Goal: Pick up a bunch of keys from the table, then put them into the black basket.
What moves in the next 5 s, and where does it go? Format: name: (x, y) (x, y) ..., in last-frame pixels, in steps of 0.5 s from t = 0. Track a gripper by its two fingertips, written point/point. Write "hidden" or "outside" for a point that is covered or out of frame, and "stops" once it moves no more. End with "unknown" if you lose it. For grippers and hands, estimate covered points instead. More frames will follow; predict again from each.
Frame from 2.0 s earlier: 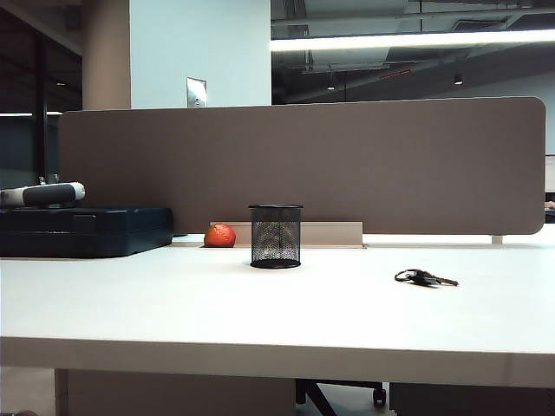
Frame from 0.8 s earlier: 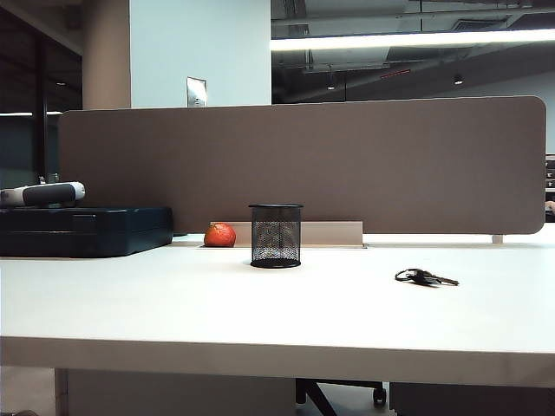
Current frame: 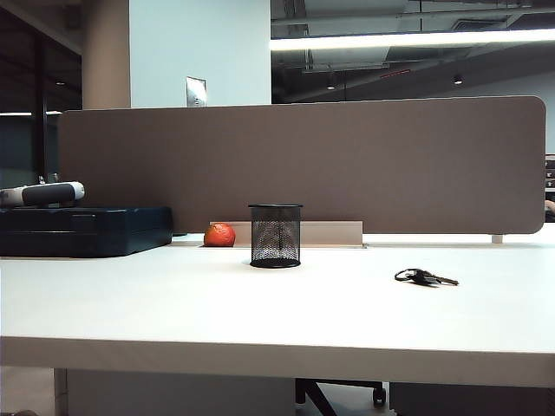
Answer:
bunch of keys with black fob: (425, 277) (425, 277) (425, 277) (425, 277) (425, 277) (425, 277) (425, 277) (426, 277) (432, 276) (419, 253) (392, 185)
robot's right gripper: outside outside outside/(550, 22) (438, 125)/(503, 156) (412, 184)/(470, 214) (386, 224)/(443, 251) (386, 254)/(443, 280) (396, 265)/(434, 279) (424, 278)/(428, 279) (418, 266)/(422, 267) (394, 165)/(397, 166)

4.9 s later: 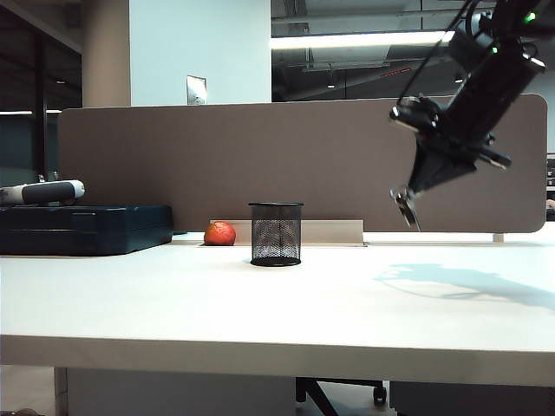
bunch of keys with black fob: (405, 207) (346, 111) (304, 150) (283, 179) (274, 191) (272, 221) (271, 254) stops
robot's right gripper: (407, 192)/(410, 194) (350, 94)/(353, 96) (308, 139)/(311, 141) (281, 157)/(283, 159) (279, 182)/(281, 184) (276, 182)/(281, 187) (277, 179)/(279, 182) (317, 139)/(318, 140) (399, 98)/(401, 99) (445, 69)/(448, 69) (477, 70)/(480, 71)

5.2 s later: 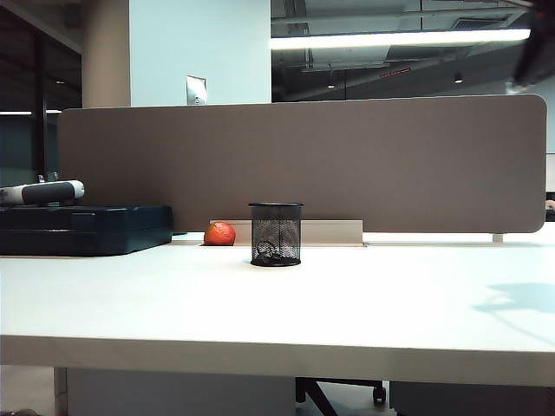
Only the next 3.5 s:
robot's right gripper: (519, 84)/(522, 85) outside outside outside outside outside outside outside

